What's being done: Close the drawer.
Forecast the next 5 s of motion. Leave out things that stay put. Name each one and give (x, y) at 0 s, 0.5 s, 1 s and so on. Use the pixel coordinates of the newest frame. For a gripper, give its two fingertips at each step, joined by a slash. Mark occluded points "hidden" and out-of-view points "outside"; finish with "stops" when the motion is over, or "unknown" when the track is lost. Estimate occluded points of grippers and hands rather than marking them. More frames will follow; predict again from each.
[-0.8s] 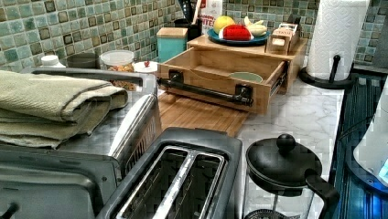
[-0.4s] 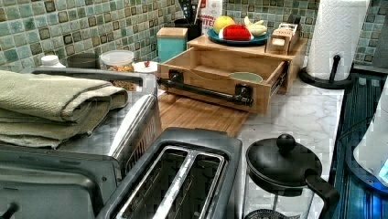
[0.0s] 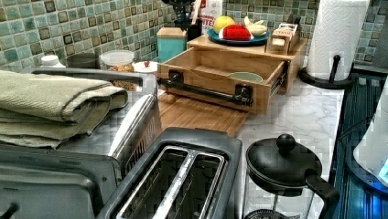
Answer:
wooden drawer with black handle: (221, 79) (221, 79) (221, 79) (221, 79) (221, 79) (221, 78) (222, 77) (230, 70) (239, 63) (242, 60) (242, 60)
black robot gripper: (182, 29)/(185, 29) (175, 51)/(178, 51) (166, 69)/(170, 69) (168, 84)/(172, 83) (179, 101)/(184, 100) (188, 101)/(192, 100) (186, 96)/(190, 94) (198, 85)/(202, 84) (211, 76)/(214, 75) (215, 73)/(219, 72) (215, 74)/(219, 73)

